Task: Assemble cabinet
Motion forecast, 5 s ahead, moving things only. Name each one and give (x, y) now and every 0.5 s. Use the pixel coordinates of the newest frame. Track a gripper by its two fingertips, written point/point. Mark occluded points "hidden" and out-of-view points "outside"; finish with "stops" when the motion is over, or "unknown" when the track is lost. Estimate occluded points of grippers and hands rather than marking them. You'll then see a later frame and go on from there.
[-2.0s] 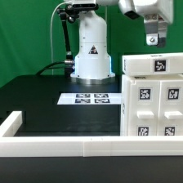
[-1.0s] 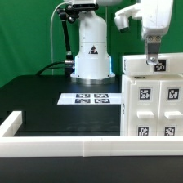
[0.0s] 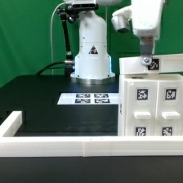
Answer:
white rectangular cabinet top: (153, 64) (153, 63) (155, 64) (156, 64) (153, 64) (155, 64) (156, 65) (157, 66) stops
gripper: (146, 64)/(148, 64) (141, 65)/(154, 64) (138, 65)/(163, 65) (138, 65)/(168, 64) (140, 65)/(171, 64) (147, 66)/(173, 64) (153, 66)/(170, 64) (160, 66)/(165, 66) (164, 64)/(166, 65) (164, 53)/(172, 48) (155, 53)/(181, 46)

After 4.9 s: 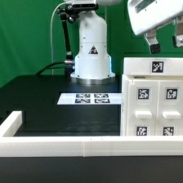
gripper: (157, 53)/(178, 47) (156, 50)/outside (150, 51)/outside (152, 53)/outside (157, 54)/(174, 51) (159, 54)/(164, 52) (164, 63)/(152, 58) (158, 63)/(150, 59) (154, 62)/(150, 60) (149, 62)/(155, 60) (147, 61)/(168, 62)

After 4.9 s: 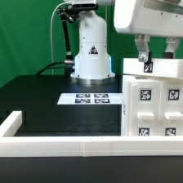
gripper: (147, 62)/(166, 62) (143, 61)/(172, 62) (144, 61)/(175, 63) (145, 61)/(175, 63) (147, 63)/(171, 63) (155, 62)/(166, 63) (160, 63)/(161, 64) (162, 57)/(167, 58) (164, 53)/(173, 51) (153, 55)/outside (147, 57)/outside

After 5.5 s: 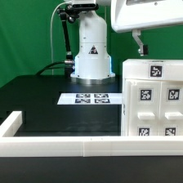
white rectangular cabinet top: (156, 70) (156, 70) (156, 70) (157, 70) (157, 70) (157, 70) (156, 69) (156, 68) (158, 67) (160, 67) (162, 68)
white cabinet body with doors: (156, 111) (156, 111) (156, 111) (156, 111) (156, 111) (156, 111) (156, 110) (155, 109) (155, 108) (155, 107) (156, 107)
gripper: (149, 54)/outside (153, 55)/outside (157, 55)/outside (166, 56)/(173, 58) (167, 66)/(164, 60) (163, 69)/(163, 63) (162, 68)/(163, 64) (156, 66)/(168, 64) (150, 64)/(173, 65) (148, 63)/(176, 65) (146, 62)/(177, 65)

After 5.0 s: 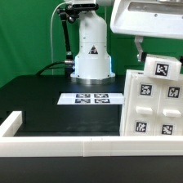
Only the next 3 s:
white rectangular cabinet top: (162, 68) (157, 68) (157, 69) (158, 69) (157, 70) (156, 70) (154, 70)
white cabinet body with doors: (156, 107) (158, 109) (158, 110) (158, 110) (157, 110) (154, 110) (153, 110)
gripper: (146, 62)/(177, 65) (145, 63)/(176, 66) (145, 64)/(172, 66) (147, 64)/(164, 66) (150, 65)/(155, 68) (154, 64)/(153, 67) (160, 65)/(159, 69)

